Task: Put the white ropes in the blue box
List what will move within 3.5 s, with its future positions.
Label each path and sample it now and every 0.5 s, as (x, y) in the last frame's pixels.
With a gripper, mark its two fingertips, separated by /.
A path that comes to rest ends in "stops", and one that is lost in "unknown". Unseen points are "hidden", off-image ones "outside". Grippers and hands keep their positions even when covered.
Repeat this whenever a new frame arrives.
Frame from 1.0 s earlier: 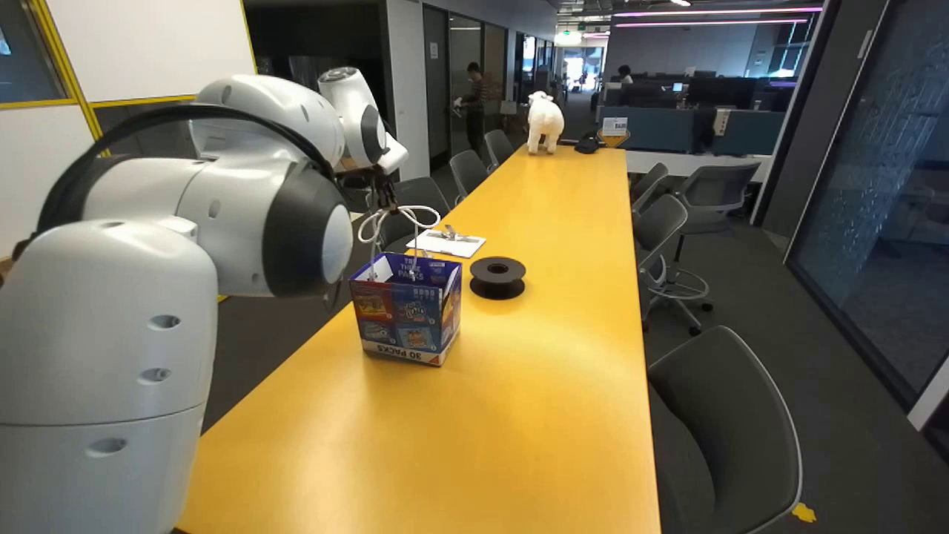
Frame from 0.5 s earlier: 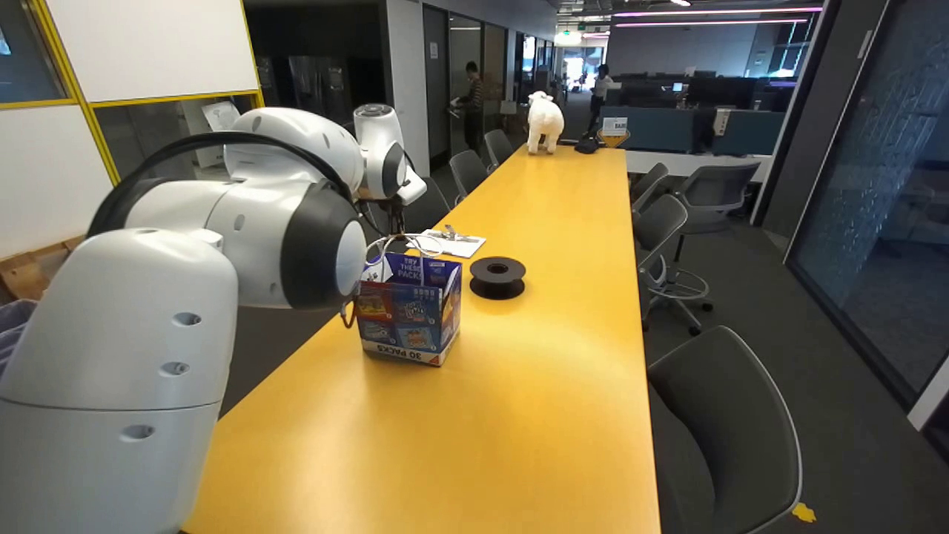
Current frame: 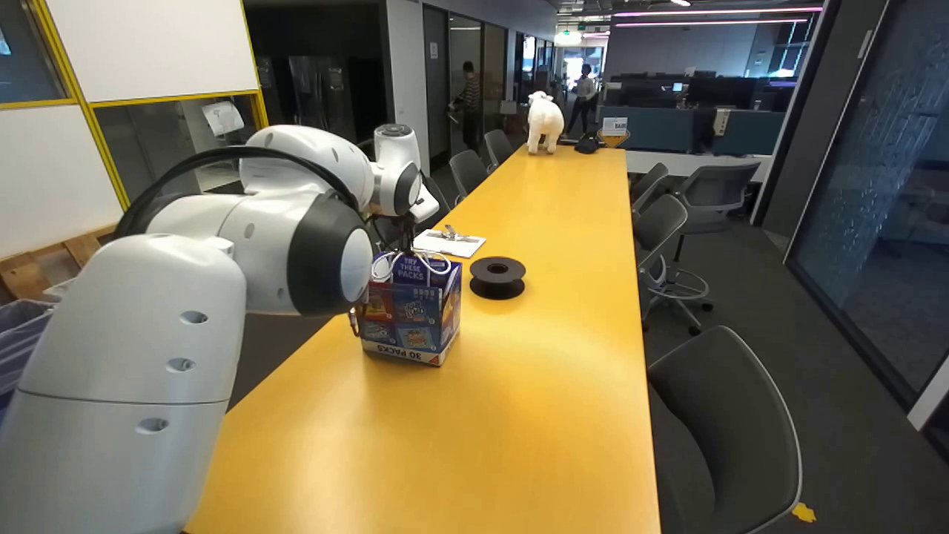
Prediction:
gripper: (411, 255)/(411, 253) (418, 264)/(418, 261) (412, 274)/(413, 257) (409, 275)/(398, 256) (414, 282)/(390, 271) (425, 291)/(395, 283) (416, 335)/(376, 319) (425, 364)/(366, 343)

